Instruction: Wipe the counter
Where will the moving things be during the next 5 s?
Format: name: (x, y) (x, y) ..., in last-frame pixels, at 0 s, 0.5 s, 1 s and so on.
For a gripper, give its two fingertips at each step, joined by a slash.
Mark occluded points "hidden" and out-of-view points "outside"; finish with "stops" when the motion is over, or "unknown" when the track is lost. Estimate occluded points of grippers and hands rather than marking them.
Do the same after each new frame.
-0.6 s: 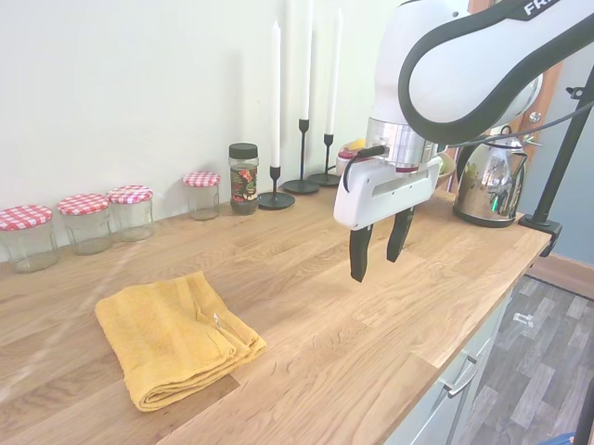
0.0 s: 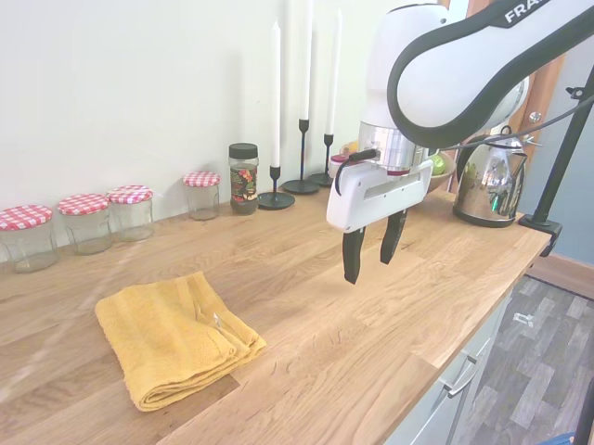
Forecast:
yellow folded towel: (175, 337) (175, 337) (175, 337) (175, 337) (175, 337) (175, 337) (177, 337) (179, 337) (187, 332) (197, 327) (211, 316)
robot gripper: (352, 283)/(385, 263) (301, 288)/(338, 265) (251, 294)/(292, 266) (210, 305)/(253, 273) (184, 324)/(228, 288) (157, 343)/(203, 303) (149, 349)/(194, 309) (153, 347)/(196, 310) (165, 338)/(195, 309) (178, 327)/(195, 309) (194, 315)/(205, 301)

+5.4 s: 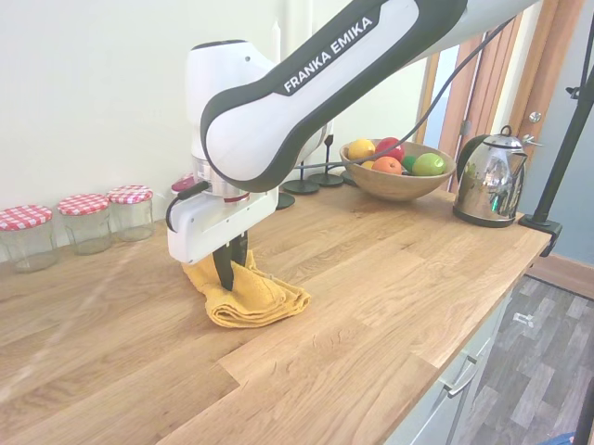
yellow folded towel: (243, 288) (288, 257) (328, 237) (359, 227) (368, 225) (337, 235) (298, 253) (249, 284) (202, 313) (181, 326) (180, 327)
robot gripper: (229, 290)/(239, 277) (278, 260)/(287, 248) (317, 241)/(327, 230) (349, 231)/(358, 221) (358, 229)/(368, 219) (327, 239)/(336, 228) (288, 256)/(297, 244) (235, 286)/(244, 273) (184, 313)/(194, 299) (162, 325)/(173, 310) (162, 325)/(173, 310)

